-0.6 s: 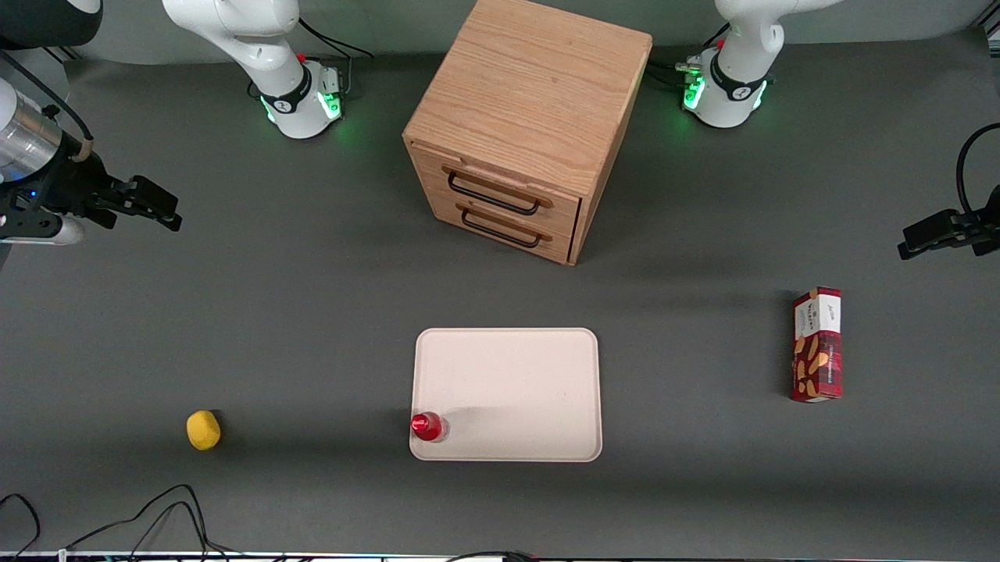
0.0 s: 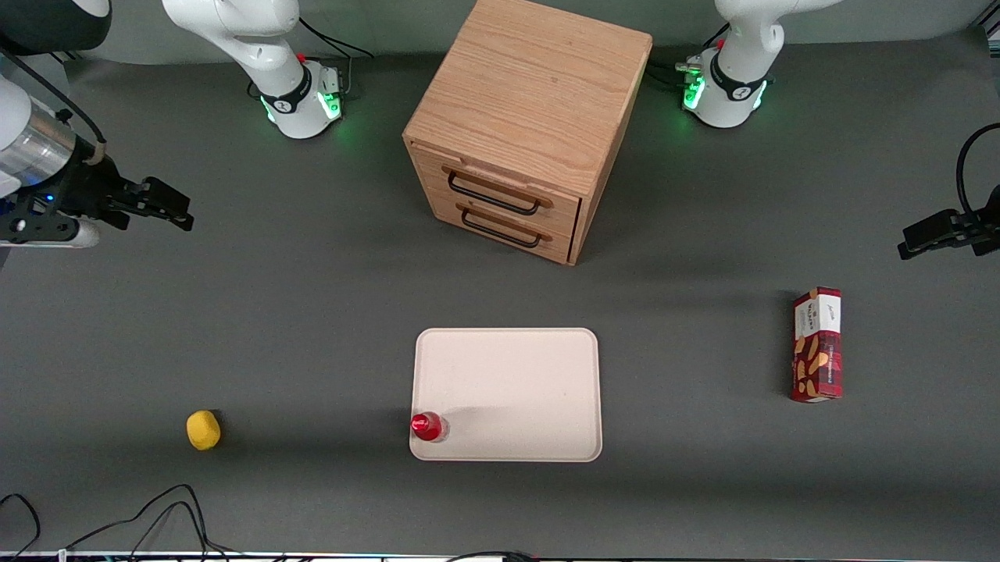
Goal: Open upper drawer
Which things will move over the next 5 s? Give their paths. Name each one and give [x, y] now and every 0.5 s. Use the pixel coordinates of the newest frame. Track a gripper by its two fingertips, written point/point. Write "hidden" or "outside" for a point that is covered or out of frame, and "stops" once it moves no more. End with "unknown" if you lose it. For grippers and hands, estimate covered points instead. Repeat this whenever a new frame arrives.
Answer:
upper wooden drawer with black handle: [520, 136] [520, 136] [520, 136] [520, 136] [520, 136] [520, 136] [520, 136] [520, 136] [518, 142] [511, 157] [503, 174]
gripper: [129, 225]/[188, 226] [234, 231]/[293, 216] [356, 231]/[402, 189] [446, 218]/[477, 168] [458, 214]/[484, 164] [467, 229]/[489, 181] [472, 238]/[492, 192] [474, 244]/[493, 199] [470, 253]/[488, 209] [455, 274]/[474, 229] [446, 293]/[466, 248]

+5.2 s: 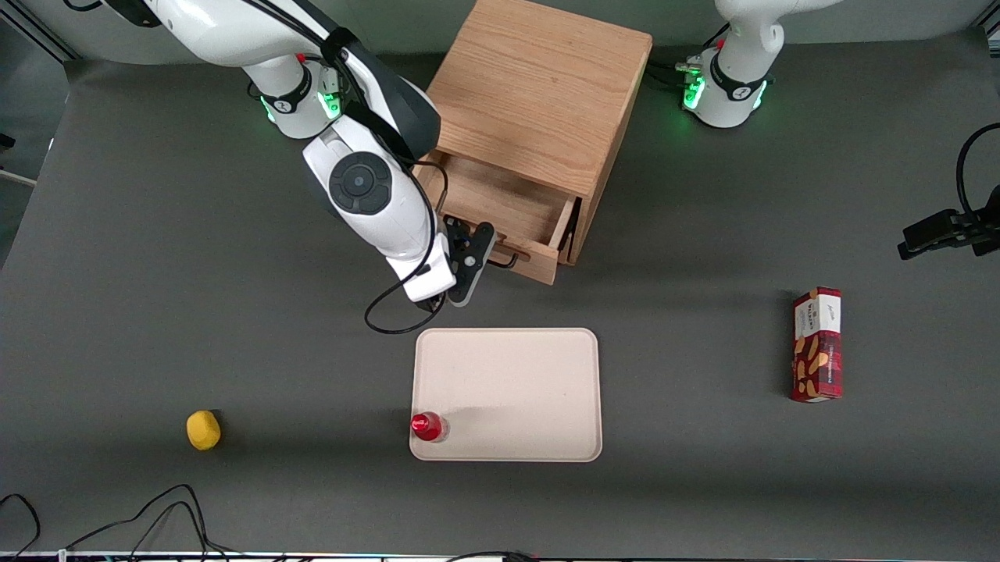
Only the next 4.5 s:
upper wooden drawer with black handle: [500, 180] [493, 195] [485, 210] [480, 223] [475, 235] stops
gripper: [443, 300]/[464, 254] [435, 323]/[457, 278] [427, 338]/[450, 292] [421, 352]/[444, 306] [409, 367]/[433, 320] [406, 370]/[431, 323] [382, 379]/[414, 328] [262, 340]/[315, 302] [170, 251]/[226, 245] [131, 222]/[191, 222]

